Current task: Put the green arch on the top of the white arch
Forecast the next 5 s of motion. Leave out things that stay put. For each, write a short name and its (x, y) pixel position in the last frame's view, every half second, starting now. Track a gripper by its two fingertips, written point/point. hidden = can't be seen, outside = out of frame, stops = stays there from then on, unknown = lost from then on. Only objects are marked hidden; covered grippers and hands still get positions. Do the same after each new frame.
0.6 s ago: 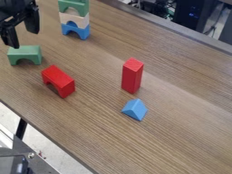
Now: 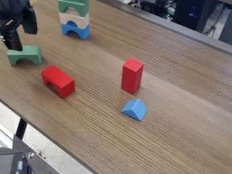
green arch block: (25, 55) (24, 55) (24, 56) (25, 43) hidden hidden hidden hidden hidden hidden hidden
black robot gripper: (18, 50)/(33, 33) (18, 56)/(30, 41) (19, 62)/(28, 49) (20, 48)/(28, 37) outside outside outside outside outside outside outside

